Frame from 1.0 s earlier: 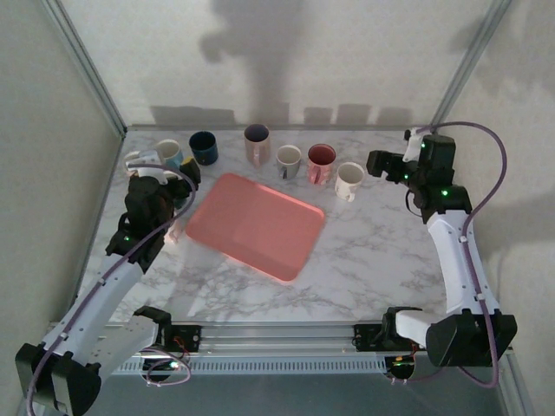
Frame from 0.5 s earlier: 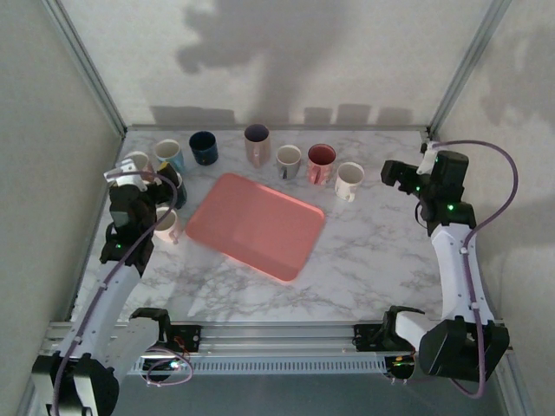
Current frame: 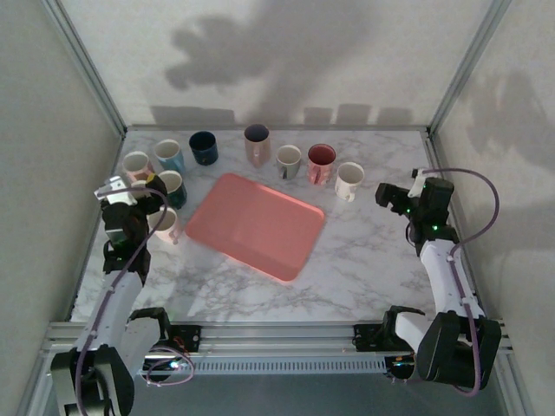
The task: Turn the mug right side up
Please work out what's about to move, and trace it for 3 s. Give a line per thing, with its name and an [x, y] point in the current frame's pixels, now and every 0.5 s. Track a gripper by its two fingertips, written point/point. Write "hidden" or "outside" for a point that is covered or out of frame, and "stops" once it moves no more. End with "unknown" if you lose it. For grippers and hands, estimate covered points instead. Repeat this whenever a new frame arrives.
robot's left gripper: [119, 189]/[150, 176] [132, 200]/[161, 190] [138, 201]/[166, 192] [145, 201]/[173, 194] stops
robot's right gripper: [384, 187]/[413, 195] [380, 193]/[409, 199] [364, 198]/[393, 200] [359, 204]/[387, 205] stops

